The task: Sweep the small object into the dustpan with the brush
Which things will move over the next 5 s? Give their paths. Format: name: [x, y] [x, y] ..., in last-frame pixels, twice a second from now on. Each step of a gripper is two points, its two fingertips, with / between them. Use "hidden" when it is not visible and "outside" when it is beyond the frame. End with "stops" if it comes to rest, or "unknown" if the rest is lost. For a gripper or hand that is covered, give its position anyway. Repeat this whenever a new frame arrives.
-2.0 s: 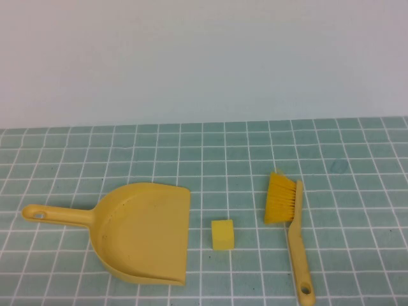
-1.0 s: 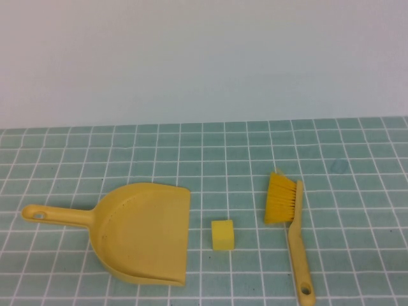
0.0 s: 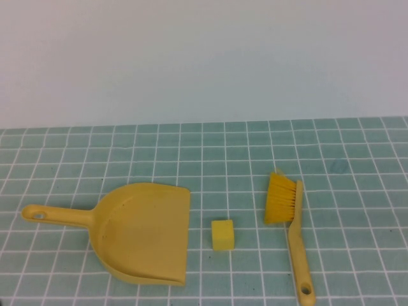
yellow hand brush: [291, 228] [291, 228] [291, 228] [291, 228] [291, 228] [291, 228] [277, 201] [260, 167] [159, 138] [120, 142] [109, 145]
robot's left gripper: outside [43, 275]/[43, 275] [40, 264]/[40, 264] [43, 263]/[44, 263] [43, 257]/[43, 257] [48, 260]/[48, 260] [55, 258]/[55, 258] [104, 194]/[107, 189] [132, 188]/[137, 168] [130, 168]/[137, 146] [135, 153]/[137, 149]
robot's right gripper: outside [343, 221]/[343, 221] [305, 264]/[307, 263] [295, 271]/[326, 262] [298, 279]/[324, 271] [290, 280]/[316, 269] [298, 280]/[310, 275] [279, 220]/[291, 216] [187, 203]/[200, 194] [158, 220]/[171, 211] [144, 220]/[158, 211]

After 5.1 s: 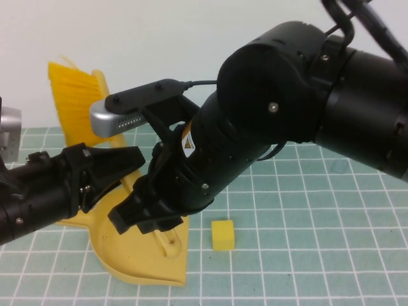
yellow hand brush: [107, 145] [108, 145] [126, 152] [135, 158] [136, 159] [152, 148] [229, 127] [278, 182] [281, 197] [284, 212] [295, 207]
robot's left gripper: [135, 151]/[135, 151] [138, 152]/[138, 151] [152, 157]/[152, 157] [160, 162]/[160, 162] [161, 162]/[161, 162] [159, 166]/[161, 148] [103, 154]/[103, 153] [55, 179]/[57, 180] [57, 187]/[76, 215] [62, 204]/[67, 234] [64, 231]/[64, 231]
robot's right gripper: [143, 222]/[156, 213] [132, 242]/[170, 218] [191, 200]/[219, 189] [170, 216]/[178, 221] [140, 238]/[146, 238] [144, 230]/[147, 230] [233, 190]/[239, 191] [307, 242]/[316, 240] [306, 273]/[314, 268] [314, 267]/[323, 261] [320, 254]/[330, 250]

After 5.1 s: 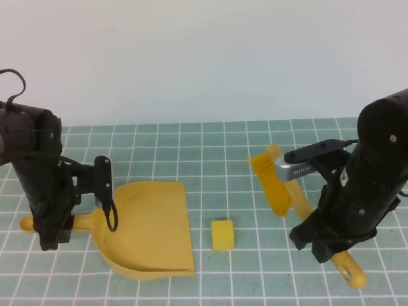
yellow hand brush: [298, 205] [309, 222] [283, 245] [234, 241] [225, 221] [256, 201] [274, 214] [276, 236] [282, 240] [288, 244] [288, 244]
yellow dustpan: [133, 230] [161, 234] [167, 238] [167, 237] [173, 233] [176, 231] stops
small yellow cube: [222, 235] [228, 238] [231, 243] [189, 239] [159, 233] [163, 232] stops
robot's left gripper: [65, 230]/[65, 230] [98, 225]/[98, 225] [100, 225]/[100, 225] [101, 226]/[101, 226] [107, 225]/[107, 225] [106, 206]/[108, 233] [84, 198]/[84, 198] [86, 139]/[86, 139] [22, 62]/[22, 62] outside outside
robot's right gripper: [320, 254]/[331, 249] [334, 270]/[345, 265] [291, 303]/[302, 299] [239, 289]/[249, 286] [233, 269]/[243, 266] [260, 251]/[270, 247] [278, 261]/[288, 260] [282, 284]/[293, 283] [281, 291]/[305, 288] [328, 234]/[333, 232] [382, 196]/[382, 196]

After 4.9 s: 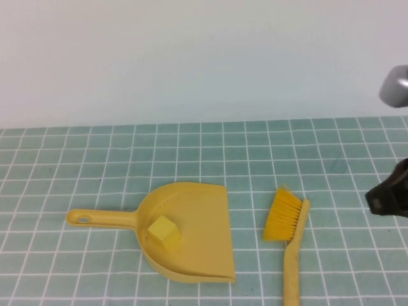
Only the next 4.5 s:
robot's right gripper: [373, 201]/[373, 201] outside outside outside outside outside stops

